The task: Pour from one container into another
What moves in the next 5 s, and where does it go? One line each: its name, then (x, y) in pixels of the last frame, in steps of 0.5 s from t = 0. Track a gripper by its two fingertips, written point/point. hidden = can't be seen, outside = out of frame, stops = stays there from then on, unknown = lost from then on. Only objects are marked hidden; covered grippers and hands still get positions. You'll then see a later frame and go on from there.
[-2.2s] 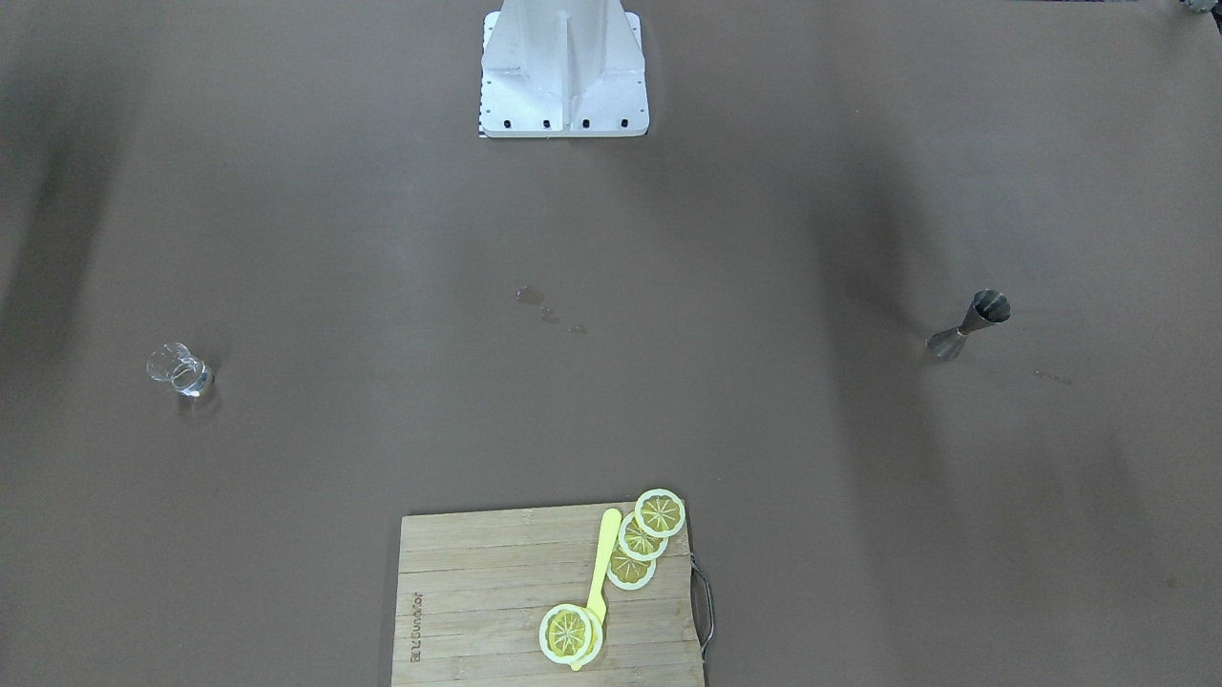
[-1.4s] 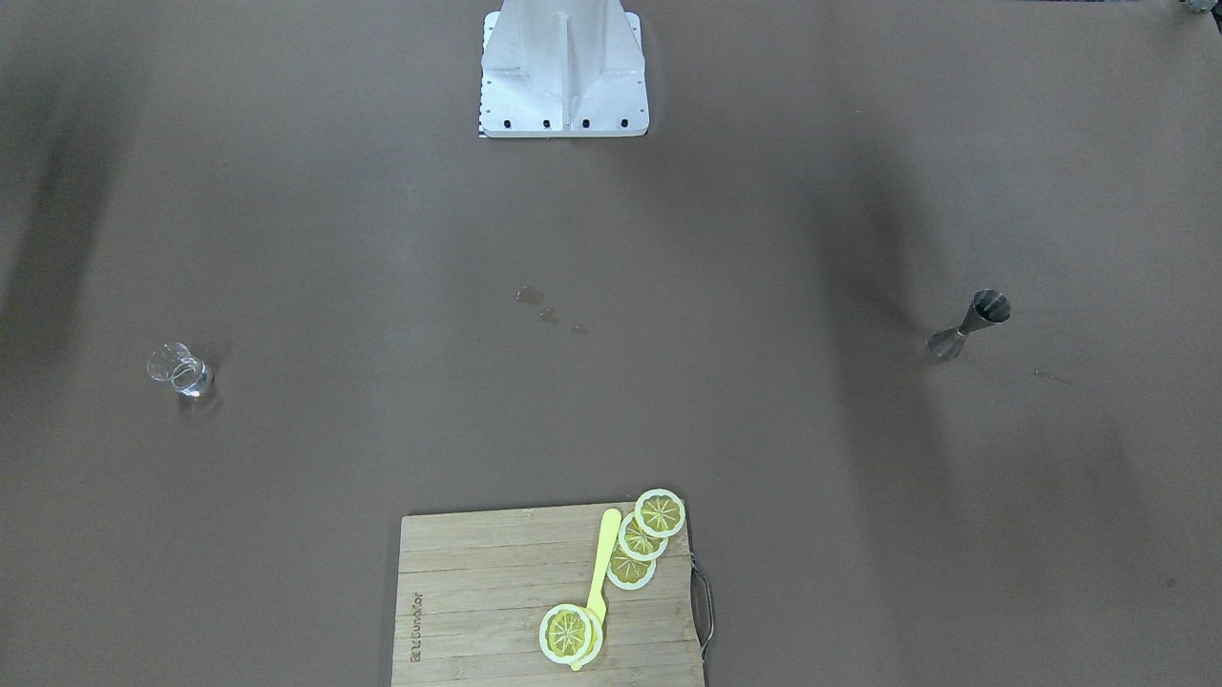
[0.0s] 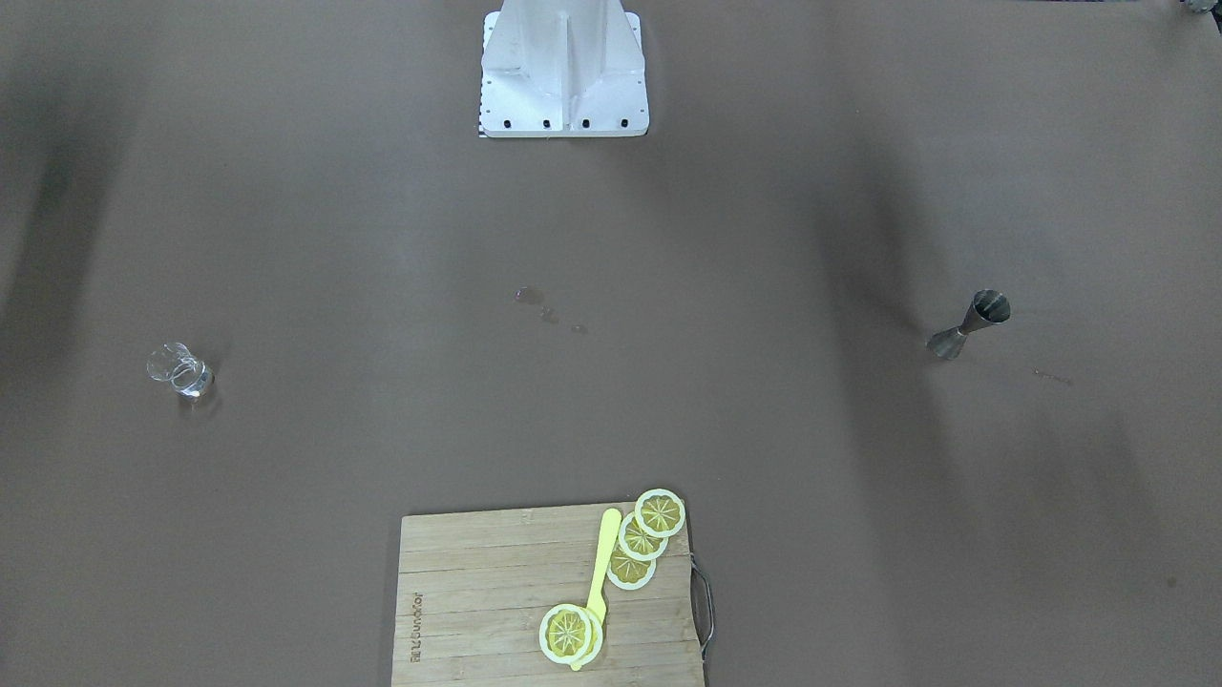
robot's left gripper: outside outside outside outside outside outside outside (1163, 152)/(1101, 174) (1059, 152)/(1002, 174) (999, 168)/(946, 182) (962, 150)/(910, 159)
robot's right gripper: outside outside outside outside outside outside outside outside outside outside (32, 282)/outside

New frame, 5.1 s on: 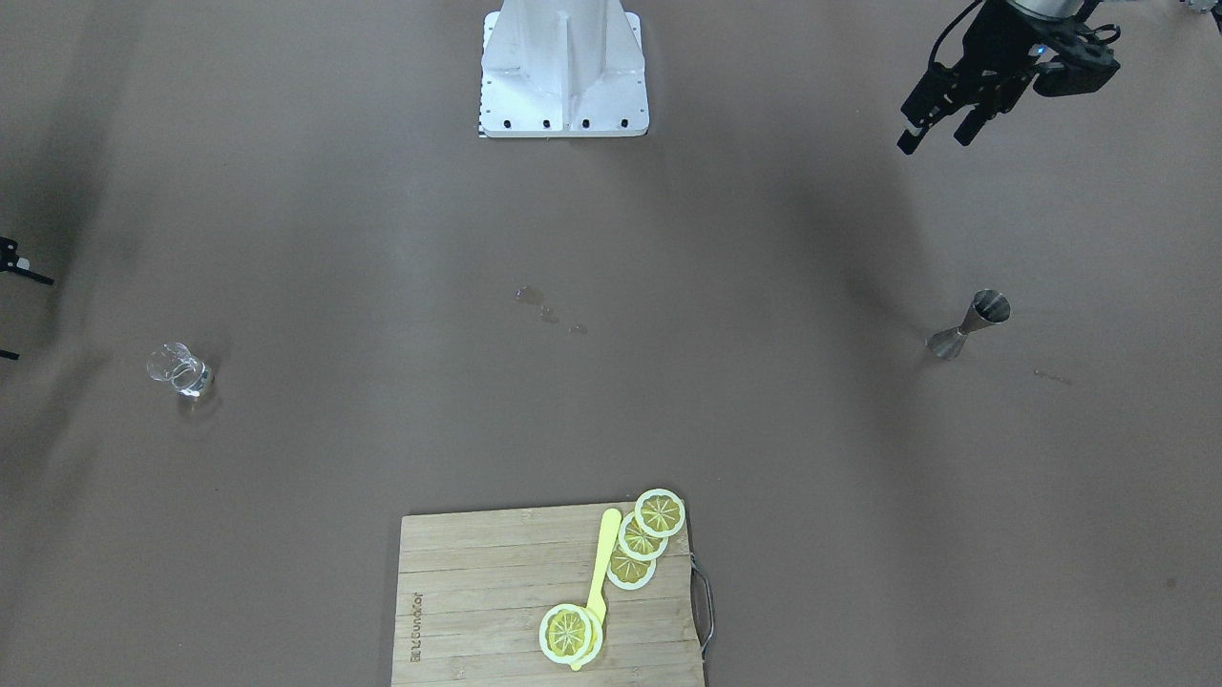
robot's left gripper: (959, 145)/(907, 153) (952, 124)/(899, 132) (948, 138)/(894, 147) (951, 157)/(891, 167) (967, 184)/(904, 197) (985, 206)/(918, 219) (987, 224)/(921, 237) (988, 237)/(930, 250) (978, 254)/(921, 267) (970, 270)/(914, 282) (969, 276)/(913, 289)
robot's right gripper: (46, 283)/(13, 350) (78, 304)/(49, 372) (86, 337)/(49, 404) (124, 325)/(89, 390) (130, 318)/(96, 384) (129, 321)/(95, 386) (139, 328)/(102, 392) (160, 329)/(124, 392) (171, 332)/(134, 394) (164, 322)/(125, 383) (156, 322)/(116, 380)

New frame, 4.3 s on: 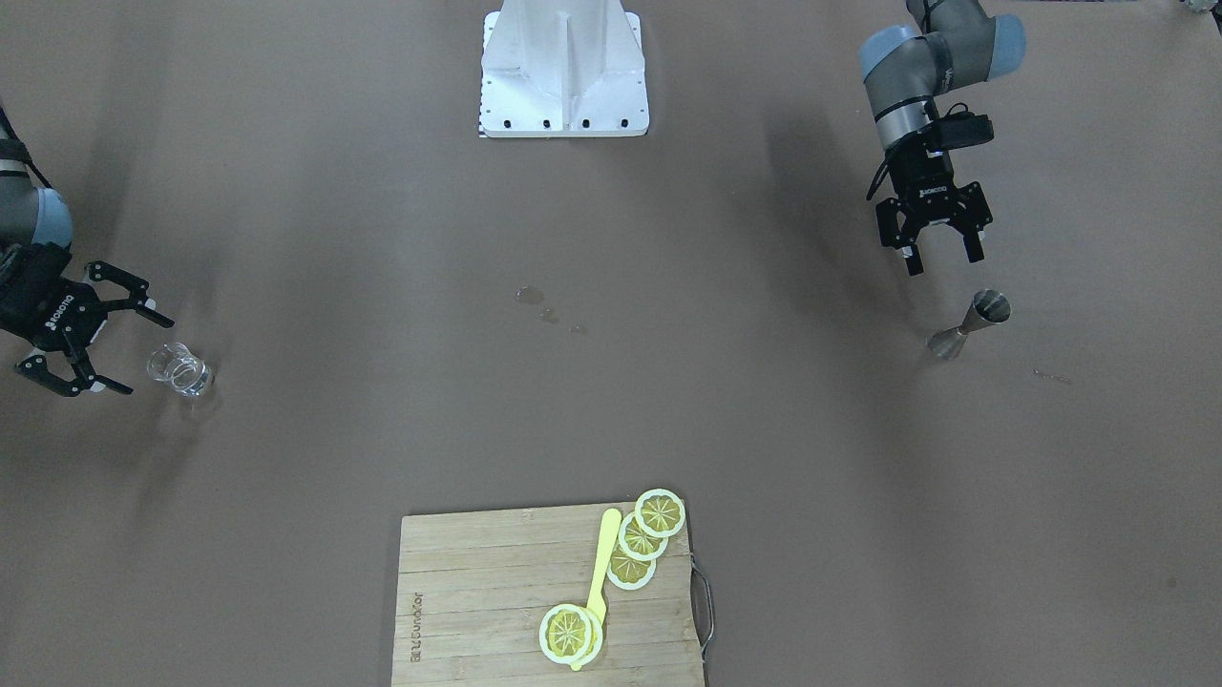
robot's left gripper: (976, 263)/(920, 276) (967, 274)/(911, 286) (976, 279)/(920, 292) (982, 290)/(928, 304) (992, 297)/(938, 313) (991, 312)/(938, 329) (995, 317)/(945, 334) (1000, 323)/(953, 340) (994, 331)/(948, 349) (995, 334)/(951, 351) (993, 338)/(960, 350)
robot's right gripper: (168, 328)/(129, 389) (160, 321)/(120, 379) (156, 323)/(115, 381) (172, 327)/(132, 383) (178, 339)/(135, 394) (181, 348)/(134, 403) (189, 346)/(144, 402) (195, 345)/(151, 399) (200, 344)/(157, 398) (208, 346)/(166, 399) (210, 348)/(169, 400)

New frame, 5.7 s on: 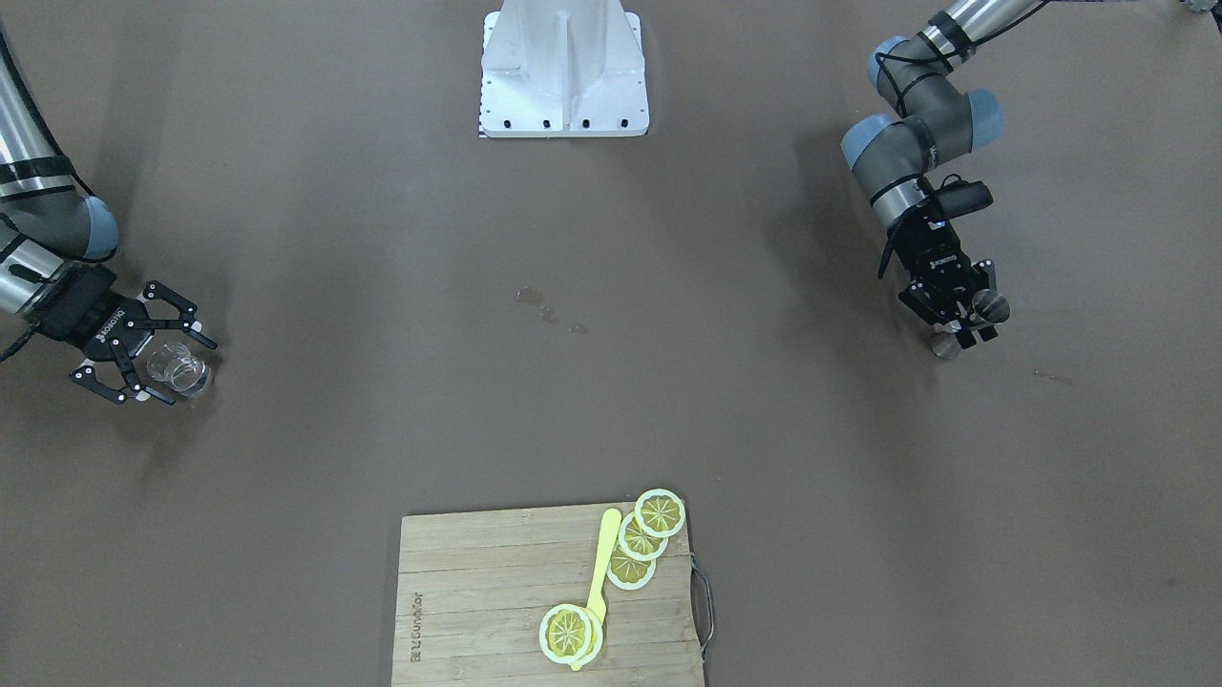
small clear glass cup: (181, 370) (181, 369) (180, 368) (180, 366) (180, 366) (180, 366) (183, 365) (190, 365) (198, 366) (209, 354) (222, 336)
metal double-cone jigger: (970, 324) (971, 317) (971, 309) (972, 302) (934, 290) (868, 283) (782, 280) (697, 280) (612, 279) (577, 267) (563, 250)
robot's left gripper: (990, 341)/(972, 348) (992, 338)/(977, 344) (996, 333)/(984, 338) (986, 327)/(971, 332) (950, 318)/(935, 321) (878, 315)/(861, 318) (787, 322)/(768, 321) (689, 327)/(671, 322) (608, 316)/(593, 308) (565, 306)/(551, 297) (561, 288)/(548, 278)
robot's right gripper: (211, 352)/(174, 399) (210, 354)/(176, 397) (210, 355)/(177, 397) (210, 357)/(180, 395) (209, 358)/(181, 394) (209, 358)/(182, 394) (210, 360)/(185, 392) (213, 359)/(190, 390) (225, 360)/(202, 392) (247, 353)/(227, 387) (253, 325)/(238, 361)

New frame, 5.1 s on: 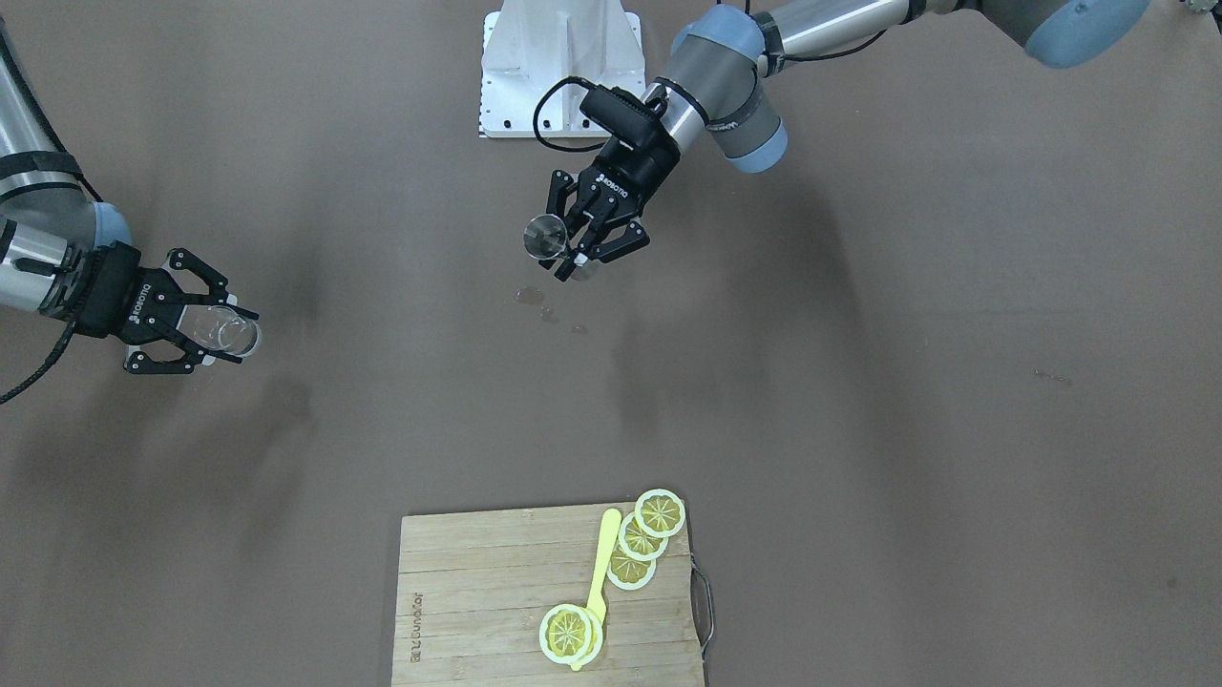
small clear glass cup: (225, 332) (251, 327) (277, 320) (308, 286) (339, 251) (366, 218) (388, 192) (418, 185) (449, 179) (465, 177) (474, 175)
metal double-cone jigger: (559, 246) (553, 236) (548, 226) (544, 215) (541, 204) (541, 202) (550, 216) stops
robot's left gripper: (557, 281)/(545, 272) (545, 261)/(533, 251) (544, 259)/(532, 249) (526, 221)/(515, 211) (527, 220)/(517, 210) (534, 234)/(524, 224) (544, 250)/(534, 241) stops
robot's right gripper: (255, 321)/(240, 358) (277, 314)/(264, 352) (303, 316)/(295, 355) (327, 307)/(320, 346) (360, 271)/(350, 310) (387, 225)/(376, 261) (403, 203)/(391, 238) (433, 201)/(422, 234) (457, 195)/(448, 227) (464, 192)/(455, 223) (468, 187)/(460, 218)

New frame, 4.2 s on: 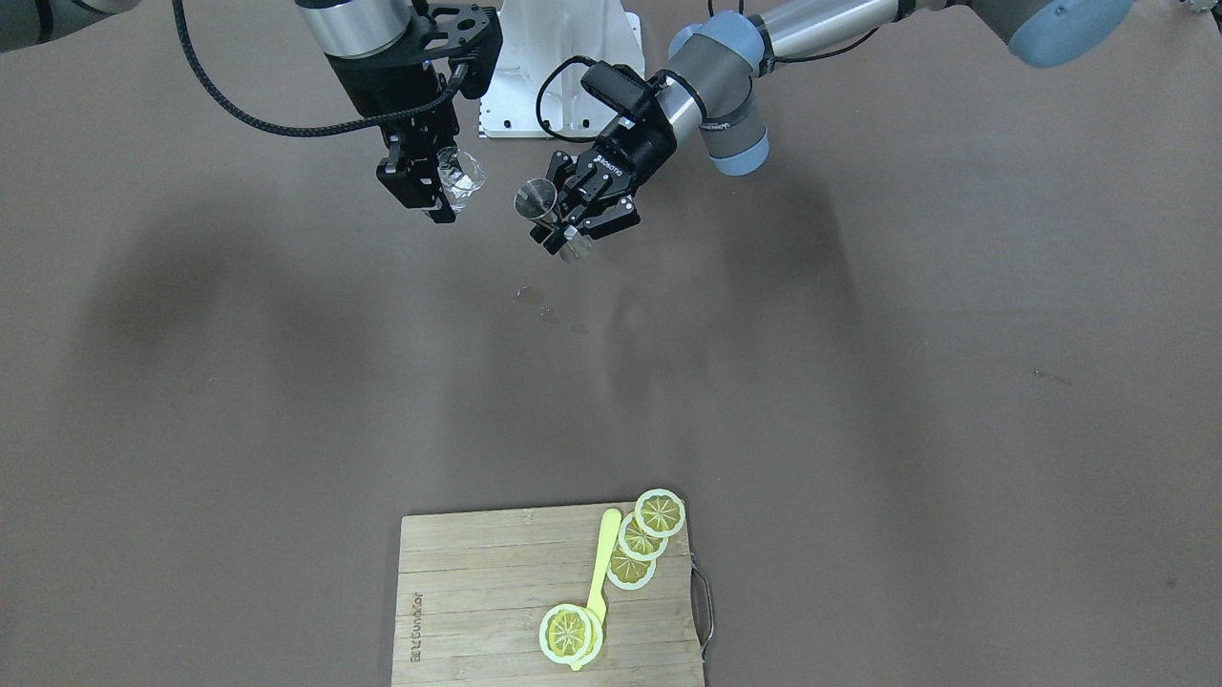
small clear glass cup: (458, 177) (468, 176) (477, 175) (486, 174) (489, 175) (486, 177) (484, 178) (481, 180) (481, 183) stops
robot's right gripper: (459, 195)/(450, 226) (465, 190)/(457, 221) (471, 187)/(464, 217) (478, 188)/(473, 219) (482, 190)/(477, 221) (487, 194)/(484, 226) (480, 191)/(478, 223) (477, 190)/(476, 221) (477, 191)/(478, 223) stops

